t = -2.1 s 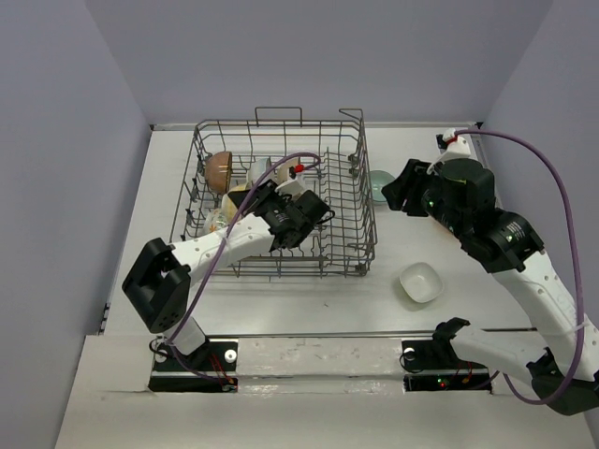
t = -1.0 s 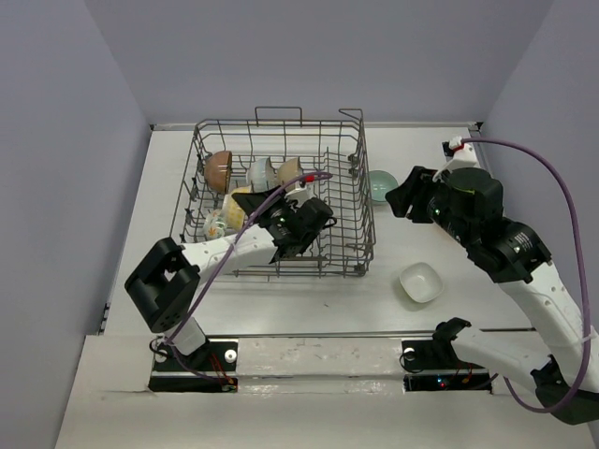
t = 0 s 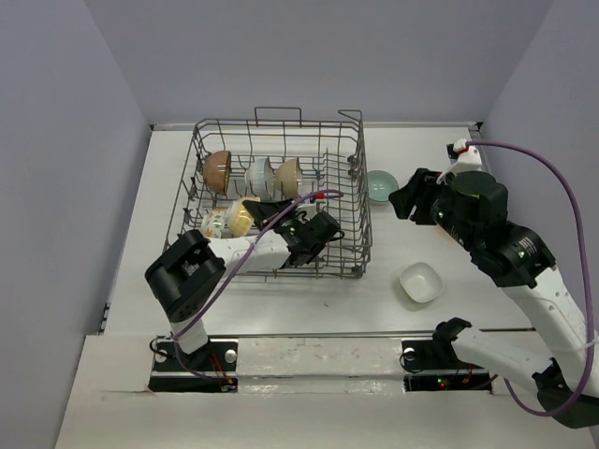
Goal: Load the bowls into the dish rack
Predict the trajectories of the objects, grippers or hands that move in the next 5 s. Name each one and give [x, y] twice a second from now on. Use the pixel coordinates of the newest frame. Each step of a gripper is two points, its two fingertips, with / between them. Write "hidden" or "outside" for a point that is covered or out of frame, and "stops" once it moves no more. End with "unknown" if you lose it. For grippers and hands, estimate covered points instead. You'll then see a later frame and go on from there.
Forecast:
yellow checked bowl: [242, 215] [244, 215] [246, 219] [248, 223] [249, 227] [247, 231] stops
robot's left gripper: [245, 204]/[245, 205] [249, 203]/[250, 204] [253, 203]/[254, 207] [255, 202]/[257, 212] [253, 201]/[258, 215] [246, 206]/[256, 220] [237, 208]/[253, 219] [244, 201]/[246, 219] [246, 200]/[248, 220] stops
robot's right gripper: [391, 193]/[410, 194] [393, 193]/[413, 194] [394, 193]/[413, 195] [394, 193]/[413, 194] [390, 193]/[410, 195] [384, 194]/[404, 195] [380, 195]/[400, 196] [379, 196]/[399, 196] [379, 196]/[398, 196] [391, 186]/[415, 187] [390, 185]/[414, 187]

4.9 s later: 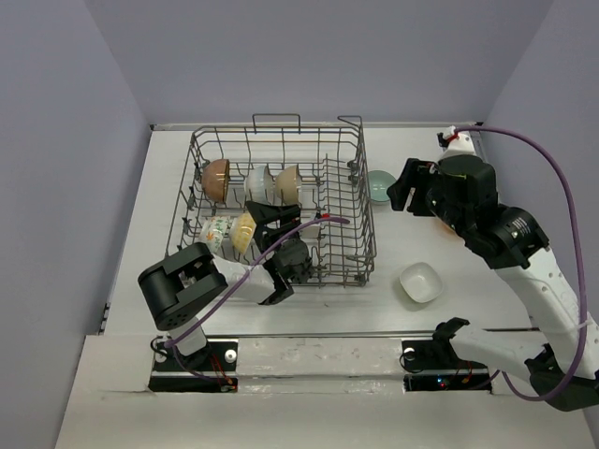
robot's left gripper: [249, 201]/[250, 220] [251, 201]/[252, 220] [252, 201]/[253, 220] [254, 202]/[255, 221] [254, 202]/[255, 221] [256, 201]/[258, 219] [255, 203]/[257, 221] [257, 207]/[260, 225] [261, 209]/[265, 226] [265, 210]/[271, 226] [273, 210]/[280, 225]
robot's right gripper: [389, 188]/[414, 189] [383, 173]/[408, 174] [381, 174]/[407, 175] [378, 175]/[404, 176] [368, 169]/[392, 169] [359, 156]/[384, 156] [343, 161]/[368, 161] [334, 166]/[359, 166] [329, 170]/[355, 169] [326, 172]/[351, 171] [325, 173]/[350, 171]

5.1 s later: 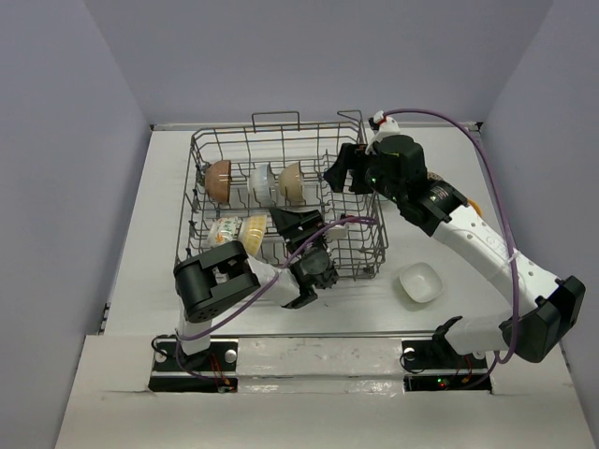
robot's left gripper: [274, 209]/[282, 224] [287, 206]/[290, 222] [296, 188]/[297, 208] [294, 172]/[299, 193] [293, 178]/[304, 199] [293, 165]/[321, 186] [273, 177]/[320, 204] [248, 181]/[303, 218] [152, 144]/[187, 150] [149, 157]/[185, 166] [234, 103]/[288, 112]
robot's right gripper: [325, 173]/[350, 172] [326, 173]/[352, 170] [329, 171]/[355, 168] [331, 160]/[358, 157] [347, 143]/[378, 141] [365, 134]/[398, 133] [370, 132]/[404, 131] [370, 134]/[404, 133] [371, 135]/[407, 134] [373, 141]/[408, 140] [375, 143]/[412, 142]

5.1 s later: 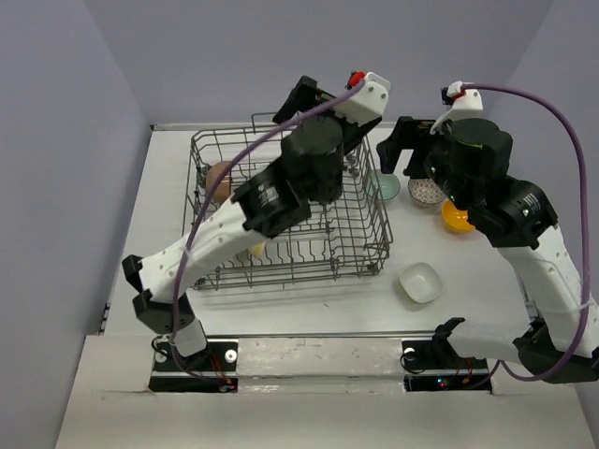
yellow checked bowl: [256, 235] [256, 235] [256, 235] [252, 233] [240, 228] [235, 226] stops
grey wire dish rack: [283, 203] [283, 203] [283, 203] [278, 202] [267, 198] [262, 196] stops
robot's left gripper: [291, 88]/[334, 108] [253, 133]/[287, 139] [270, 174]/[303, 181] [269, 182]/[302, 188] [271, 186]/[304, 193] [272, 189]/[304, 196] [268, 191]/[300, 197] [262, 190]/[294, 195] stops
robot's right gripper: [380, 143]/[418, 143] [406, 166]/[447, 169] [426, 199]/[464, 206] [393, 228]/[424, 228] [370, 228]/[400, 224] [408, 209]/[440, 217] [435, 202]/[460, 217] [439, 169]/[459, 183] [439, 176]/[456, 188] [436, 188]/[453, 200] [438, 196]/[438, 196]

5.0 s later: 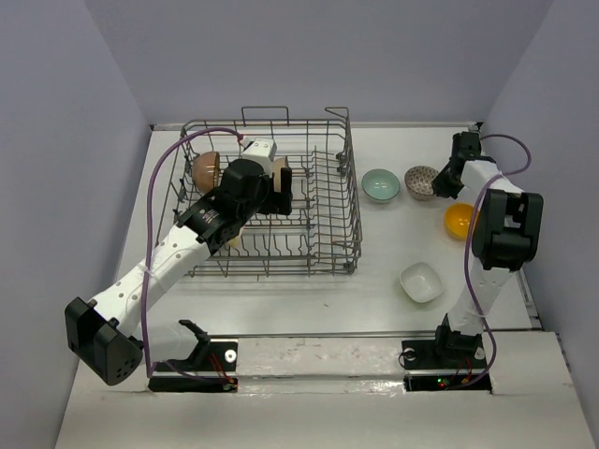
brown patterned bowl: [424, 183] [431, 153] [421, 131] [340, 143] [302, 155] [300, 156] [297, 157] [295, 172] [288, 193] [280, 219] hidden
robot's left gripper: [260, 190]/[291, 195] [260, 186]/[292, 189] [259, 177]/[292, 177] [260, 153]/[294, 151] [265, 158]/[298, 155] [270, 161]/[285, 159] [278, 160]/[279, 159] [275, 175]/[276, 175] [267, 190]/[267, 190] [255, 216]/[256, 215] [246, 227]/[247, 227]
robot's right gripper: [438, 195]/[438, 195] [444, 186]/[444, 186] [431, 127]/[431, 128] [359, 146]/[359, 146] [322, 153]/[323, 153] [320, 155]/[321, 155] [317, 156]/[317, 156] [313, 161]/[329, 161] [323, 156]/[344, 156] [342, 159]/[365, 159] [345, 178]/[367, 176]

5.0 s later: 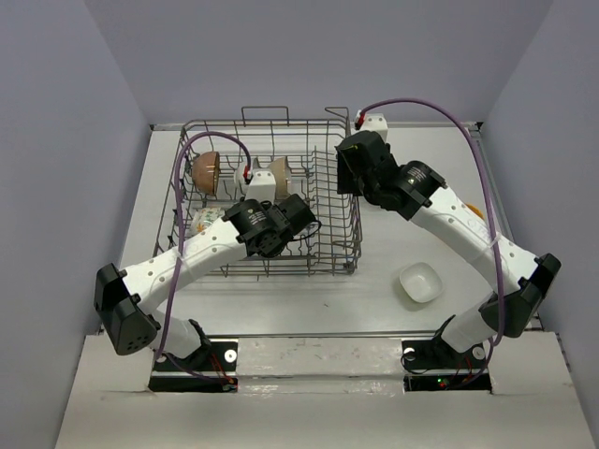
brown patterned bowl: hidden hidden hidden hidden hidden [257, 203] [258, 203] [259, 205] [262, 208] [265, 210] [268, 212]
robot's left gripper: [246, 227]/[247, 227] [228, 199]/[229, 199] [228, 191]/[228, 191] [233, 192]/[234, 192] [244, 195]/[245, 195] [247, 195]/[247, 196] [248, 195]/[248, 195] [252, 196]/[252, 196] [257, 198]/[257, 198] [261, 200]/[263, 201] [268, 203]/[270, 206]
robot's right gripper: [345, 178]/[367, 176] [347, 182]/[370, 180] [349, 185]/[372, 184] [352, 191]/[375, 190] [353, 195]/[375, 194] [354, 196]/[377, 195] [356, 197]/[379, 196] [358, 197]/[381, 196] [359, 196]/[382, 195] stops

